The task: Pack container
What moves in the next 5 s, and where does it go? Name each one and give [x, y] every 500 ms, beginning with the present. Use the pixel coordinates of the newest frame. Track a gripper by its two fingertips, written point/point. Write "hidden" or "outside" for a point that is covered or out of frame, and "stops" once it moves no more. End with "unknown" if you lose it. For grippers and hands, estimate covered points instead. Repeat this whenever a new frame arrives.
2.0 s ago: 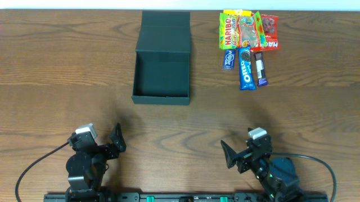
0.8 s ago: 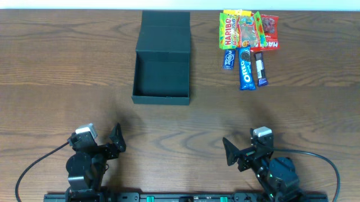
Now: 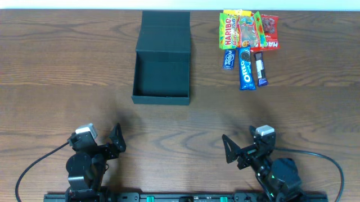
green Haribo bag: [242, 31] [242, 31] [242, 31] [242, 31] [244, 30] [247, 27] [233, 27] [161, 54] [148, 74] [155, 80] [155, 80]
right gripper: [223, 135]/[251, 126] [218, 139]/[235, 121] [217, 71]/[245, 59] [233, 34]/[252, 32] [237, 33]/[250, 33] [243, 33]/[248, 33] [232, 31]/[235, 30] [168, 50]/[170, 47] [152, 67]/[154, 64] [153, 76]/[149, 58] [182, 71]/[183, 59]

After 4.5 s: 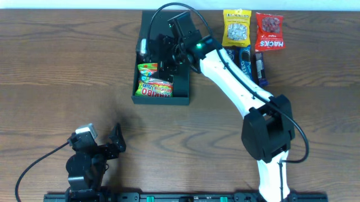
blue Oreo pack: [246, 68] [246, 68] [247, 68] [247, 68] [224, 71] [201, 74] [178, 77] stops
right gripper: [153, 76]/[149, 58] [182, 71]/[183, 59] [212, 66]/[218, 60] [241, 61]/[252, 61] [219, 62]/[229, 62] [196, 63]/[207, 64] [174, 64]/[184, 65] [175, 36]/[188, 37] [210, 25]/[225, 27] [231, 24]/[247, 27] [228, 33]/[242, 34]

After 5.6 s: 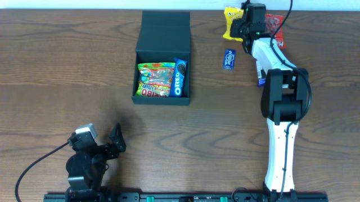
yellow candy bag: [237, 25] [199, 40] [167, 55] [161, 74] [160, 77] stops
red Hacks bag: [269, 32] [269, 32] [269, 32] [269, 32] [269, 31] [269, 31] [269, 30] [252, 20] [197, 31] [156, 65] [155, 74]
right gripper: [234, 31]/[238, 32] [196, 43]/[200, 44] [163, 55]/[169, 55] [145, 64]/[163, 66] [176, 57]/[193, 59] [218, 46]/[231, 47] [261, 35]/[269, 35] [246, 26]/[250, 27] [192, 38]/[197, 39] [148, 71]/[156, 71] [139, 79]/[155, 80]

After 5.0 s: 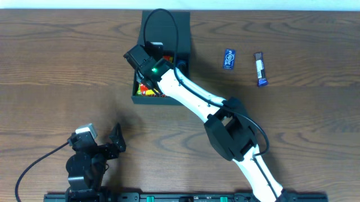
blue Eclipse pack: [229, 59] [229, 59] [229, 59] [229, 59] [227, 58] [213, 48] [188, 58] [182, 72] stops
right gripper: [139, 79]/[155, 80] [168, 65]/[185, 67] [198, 50]/[217, 52] [214, 54]/[233, 56] [218, 56]/[232, 58] [206, 48]/[218, 49] [177, 52]/[193, 52] [192, 51]/[212, 52] [249, 40]/[267, 42] [251, 54]/[265, 55] [251, 56]/[261, 56]

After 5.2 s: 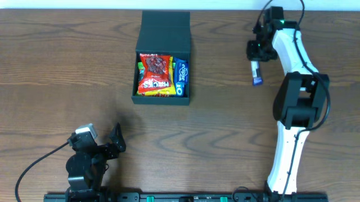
dark purple chocolate bar: [255, 68] [201, 64] [176, 68] [174, 72] [173, 76] stops
left gripper: [118, 123]/[92, 126] [118, 123]/[92, 126] [116, 118]/[89, 120] [112, 109]/[83, 111] [107, 99]/[78, 102] [126, 52]/[101, 53] [139, 28]/[122, 26] [137, 29]/[129, 26] [133, 35]/[130, 33] [134, 40]/[133, 38] [138, 39]/[137, 37]
right gripper: [250, 56]/[259, 56] [196, 50]/[205, 50] [184, 42]/[191, 40] [206, 28]/[209, 24] [227, 13]/[228, 7] [214, 18]/[213, 11] [208, 25]/[206, 19] [202, 37]/[202, 33] [198, 45]/[199, 43] [196, 44]/[197, 42] [194, 42]/[195, 40]

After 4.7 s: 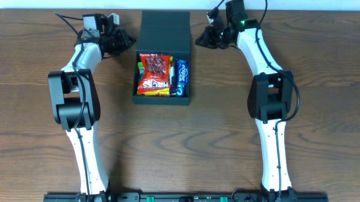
dark green box with hinged lid: [162, 58] [164, 58] [168, 52] [166, 55] [168, 62] [172, 71] [175, 80] [183, 81] [191, 82] stops
left gripper: [136, 40]/[134, 39] [139, 39]/[138, 36] [143, 25]/[143, 22] [140, 30]/[139, 27] [141, 45]/[140, 42] [143, 61]/[142, 58] [146, 78]/[145, 75] [141, 84]/[139, 81] [136, 90]/[133, 86] [130, 124]/[126, 122] [134, 139]/[123, 135]
right gripper: [195, 43]/[196, 41] [193, 41]/[193, 39] [199, 34]/[200, 30] [199, 41]/[199, 34] [204, 48]/[204, 41] [210, 55]/[210, 49] [216, 61]/[216, 57] [228, 60]/[226, 50] [239, 59]/[237, 44] [253, 120]/[248, 94] [262, 174]/[249, 143]

